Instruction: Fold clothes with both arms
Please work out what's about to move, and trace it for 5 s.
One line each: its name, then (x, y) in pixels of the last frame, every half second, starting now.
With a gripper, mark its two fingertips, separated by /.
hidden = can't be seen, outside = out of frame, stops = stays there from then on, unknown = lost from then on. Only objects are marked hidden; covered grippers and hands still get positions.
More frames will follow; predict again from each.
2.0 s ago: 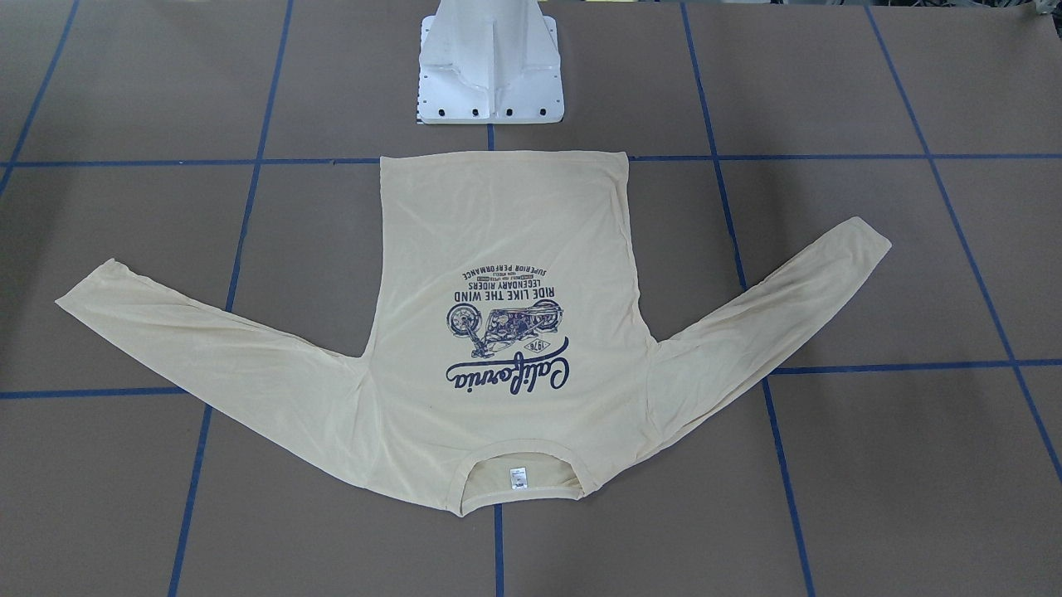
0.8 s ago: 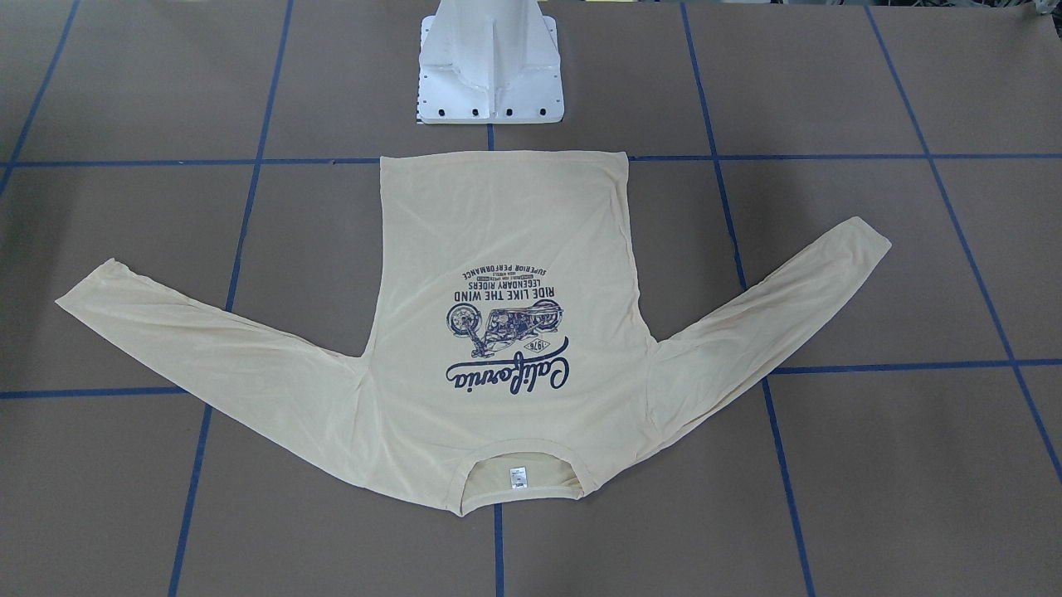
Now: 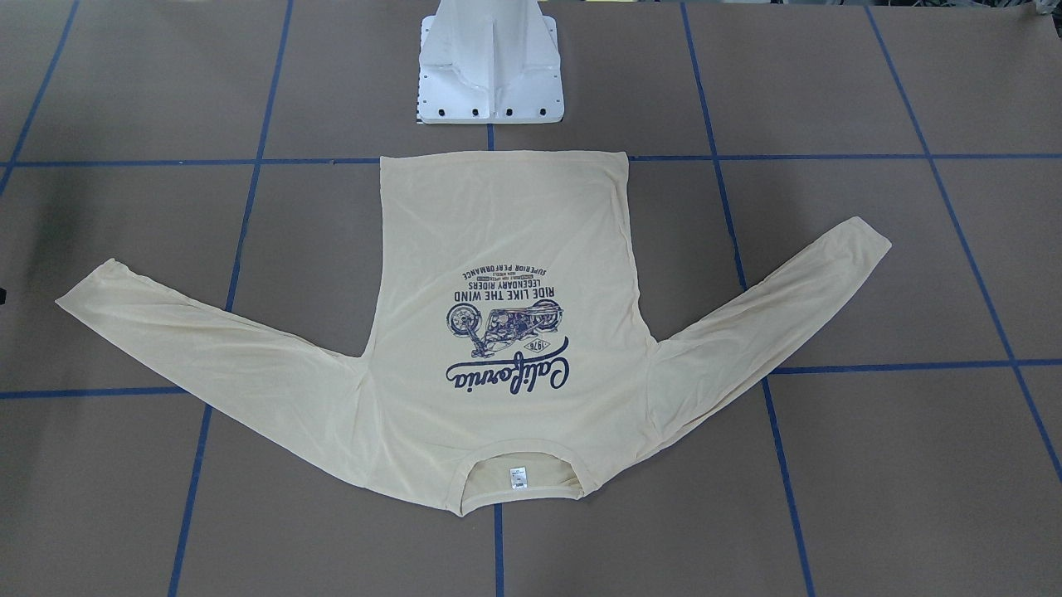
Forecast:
robot's right gripper: outside (71, 287)/(9, 303) (83, 283)/(22, 299) (96, 285)/(36, 301) (104, 293)/(45, 309) (104, 289)/(49, 305) (100, 289)/(57, 300) (91, 293)/(75, 298) (80, 291)/(80, 292) (123, 295)/(123, 295) (253, 313)/(252, 313)

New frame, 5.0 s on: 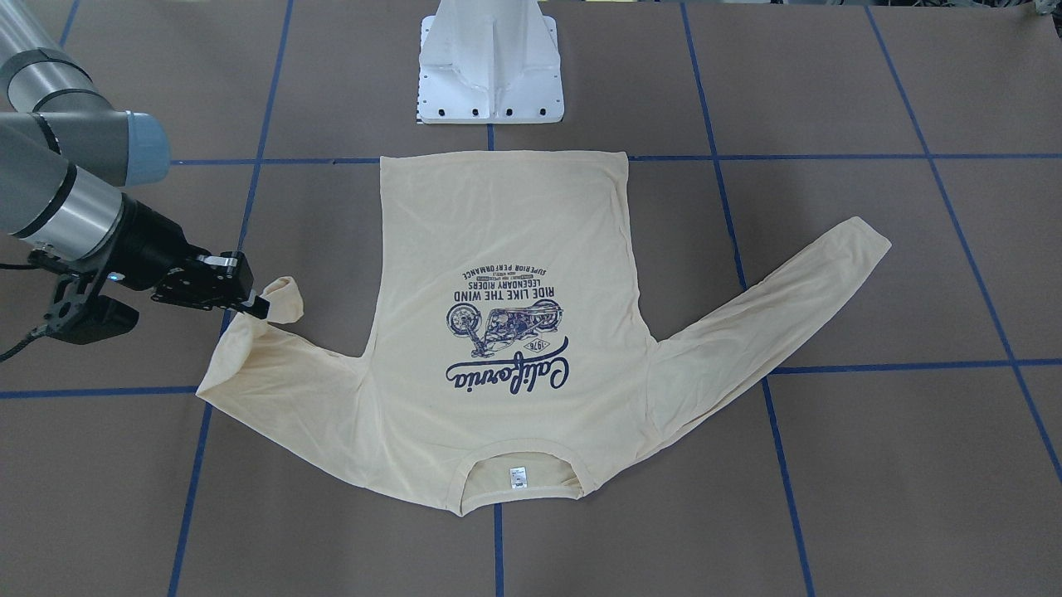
cream long-sleeve printed shirt: (504, 347) (516, 346) (525, 344) stops
robot's left gripper: outside outside outside outside outside outside outside outside (1060, 291)/(1007, 286) (956, 261)/(910, 263) (914, 235)/(869, 239)
robot's right gripper: (264, 313)/(264, 313) (379, 297)/(379, 297) (568, 321)/(567, 321) (598, 351)/(597, 352) (601, 365)/(600, 365) (630, 361)/(623, 363) (664, 348)/(604, 360) (627, 329)/(558, 338) (508, 294)/(441, 298) (361, 249)/(292, 254) (309, 223)/(239, 232)

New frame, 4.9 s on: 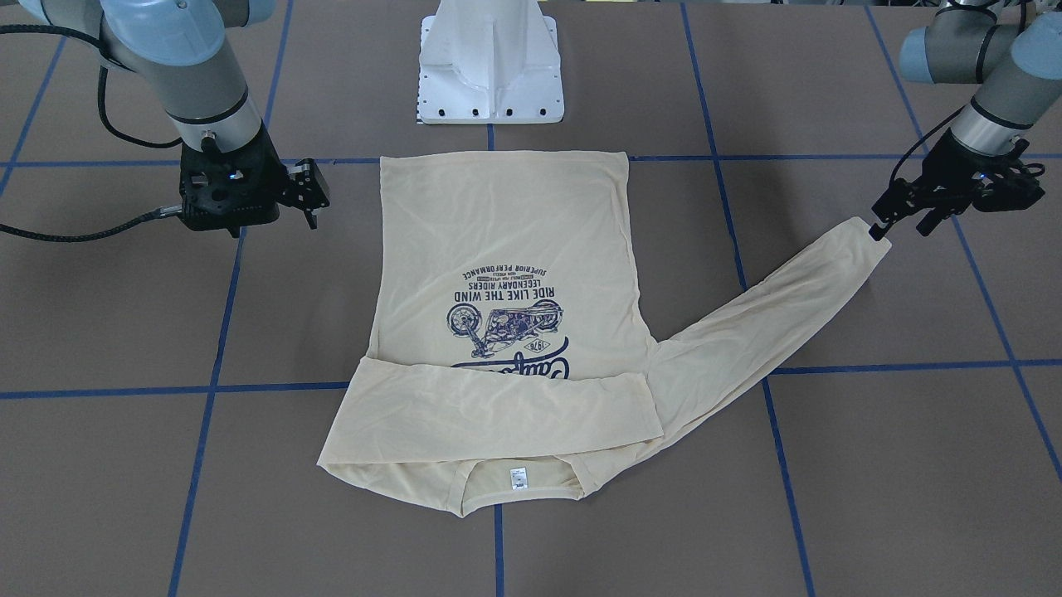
robot's left gripper: (919, 235)/(874, 239) (903, 237)/(857, 244) (896, 239)/(855, 245) (881, 244)/(862, 246) (863, 239)/(862, 240) (828, 215)/(827, 215) (795, 230)/(794, 230) (680, 264)/(679, 264) (511, 289)/(510, 289) (453, 330)/(452, 331) (423, 334)/(421, 334)
robot's right gripper: (312, 225)/(242, 233) (306, 221)/(236, 230) (306, 222)/(236, 230) (306, 221)/(236, 230) (303, 222)/(233, 231) (281, 220)/(210, 227) (261, 219)/(190, 223) (250, 216)/(180, 219) (247, 217)/(177, 219) (248, 221)/(178, 222) (252, 226)/(182, 227)

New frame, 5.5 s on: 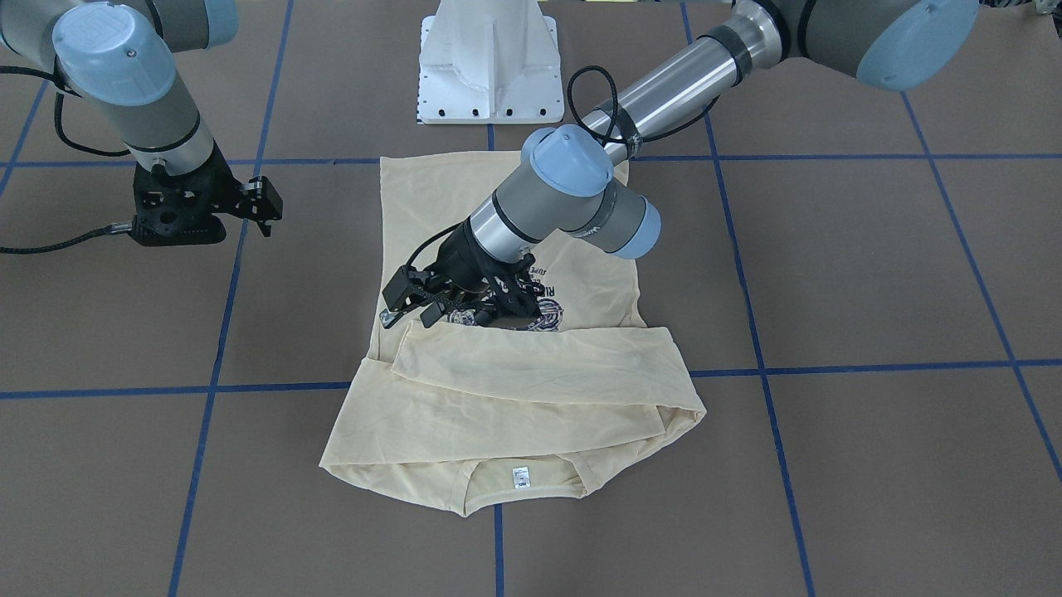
robot's left gripper: (418, 325)/(387, 324) (480, 297)/(431, 295) (567, 241)/(521, 240) (621, 196)/(575, 192) (644, 198)/(598, 196) (654, 201)/(608, 198) (655, 200)/(609, 198) (654, 200)/(608, 198) (655, 201)/(609, 199) (672, 203)/(627, 204) (663, 186)/(620, 191)
robot's right gripper: (265, 231)/(197, 234) (291, 226)/(226, 231) (354, 199)/(296, 203) (403, 167)/(350, 172) (414, 162)/(363, 166) (412, 161)/(368, 164) (405, 164)/(369, 167) (402, 167)/(369, 169) (390, 162)/(388, 162) stops

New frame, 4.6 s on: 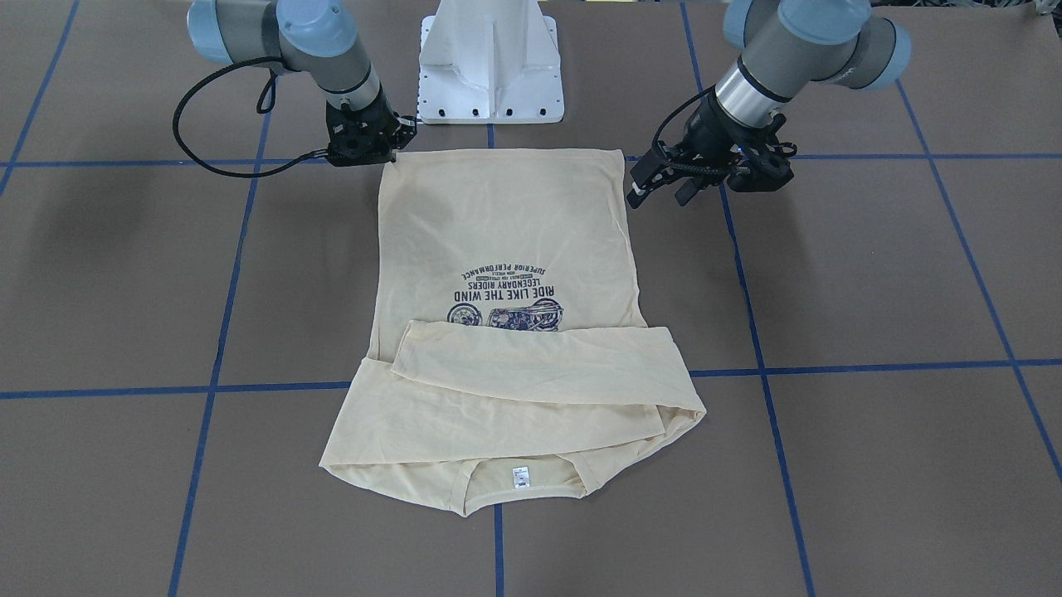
cream long-sleeve printed shirt: (506, 345) (506, 345) (506, 345) (506, 345) (506, 345) (506, 345) (504, 342) (500, 333) (491, 304) (485, 289) (487, 308)
robot's left gripper: (676, 203)/(632, 205) (655, 178)/(613, 183) (636, 152)/(595, 159) (628, 149)/(594, 156) (619, 152)/(599, 156) (608, 154)/(608, 154) (605, 149)/(605, 149) (602, 132)/(602, 132) (589, 86)/(589, 86) (586, 91)/(586, 91) (608, 153)/(608, 153)
robot's right gripper: (392, 160)/(391, 160) (393, 161)/(392, 161) (392, 163)/(391, 163) (391, 165)/(389, 165) (389, 166)/(388, 167) (387, 167)/(386, 167) (386, 164)/(385, 164) (359, 144)/(358, 144) (352, 109)/(351, 109) (356, 133)/(355, 133) (344, 180)/(343, 180)

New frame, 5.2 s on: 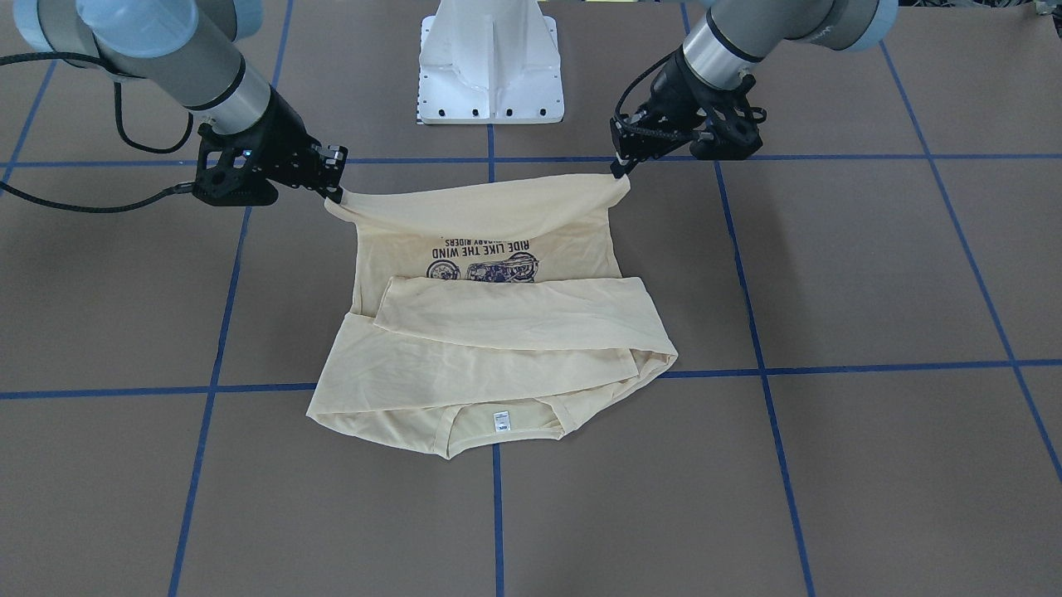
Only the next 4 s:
cream long-sleeve printed shirt: (488, 315) (490, 332) (491, 348) stops
robot's left gripper: (617, 180)/(617, 180) (647, 242)/(647, 242) (633, 314)/(633, 314) (629, 364)/(629, 364) (638, 392)/(638, 392) (653, 404)/(653, 404) (642, 405)/(641, 405) (636, 400)/(635, 400) (665, 380)/(625, 389)
robot's right gripper: (336, 203)/(334, 203) (315, 267)/(314, 267) (333, 335)/(332, 335) (348, 376)/(346, 376) (344, 408)/(343, 408) (335, 413)/(333, 413) (340, 412)/(339, 412) (346, 411)/(341, 410) (363, 410)/(316, 404)

